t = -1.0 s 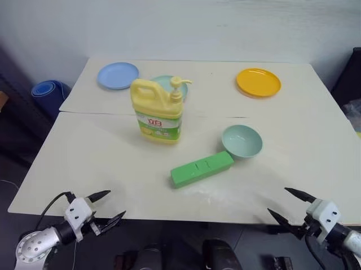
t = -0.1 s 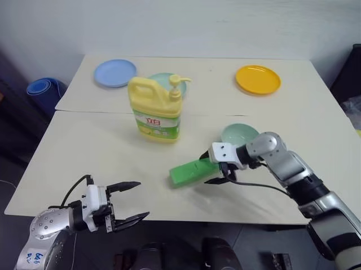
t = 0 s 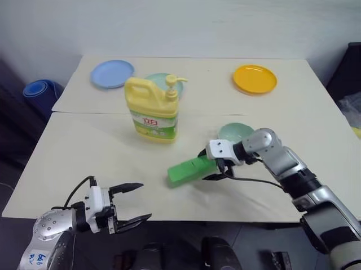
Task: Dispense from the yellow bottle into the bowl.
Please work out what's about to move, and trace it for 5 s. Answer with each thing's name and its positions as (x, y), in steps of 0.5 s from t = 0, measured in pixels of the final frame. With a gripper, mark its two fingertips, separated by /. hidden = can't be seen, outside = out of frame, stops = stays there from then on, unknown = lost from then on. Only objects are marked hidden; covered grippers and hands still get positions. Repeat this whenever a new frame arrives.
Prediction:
green rectangular block: (199, 168) (194, 172) (216, 164) (256, 153) (295, 143) (301, 140) (299, 139) (297, 138) hidden hidden hidden
pale green bowl: (238, 140) (239, 140) (241, 140) (242, 140) (243, 141) (237, 132) (226, 117) (215, 102) (200, 90) (191, 88) (188, 91)
left gripper: (144, 184)/(152, 214) (146, 182)/(155, 211) (148, 171)/(159, 198) (153, 163)/(164, 190) (159, 156)/(169, 183) (158, 131)/(166, 152) (154, 92)/(160, 104) (151, 52)/(153, 55) (174, 56)/(177, 58) (174, 62)/(177, 64) (173, 66)/(175, 68)
right gripper: (197, 156)/(202, 179) (194, 162)/(196, 181) (207, 152)/(201, 171) (222, 142)/(212, 159) (238, 132)/(223, 146) (229, 130)/(215, 141) (219, 121)/(209, 131) (210, 113)/(202, 121) (195, 101)/(190, 108) (188, 98)/(183, 107) (185, 102)/(179, 111)

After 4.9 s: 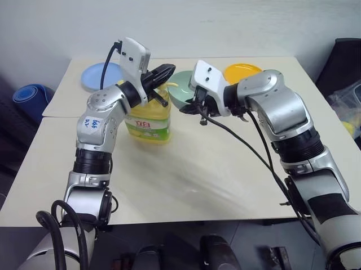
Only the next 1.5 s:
pale green bowl: (188, 91) (187, 95) (218, 119) (240, 139)
left gripper: (173, 65)/(175, 67) (171, 70)/(174, 73) (153, 71)/(156, 74) (139, 134)/(145, 144)
right gripper: (185, 101)/(179, 110) (184, 104)/(178, 113) (213, 127)/(206, 133) (233, 145)/(229, 154)

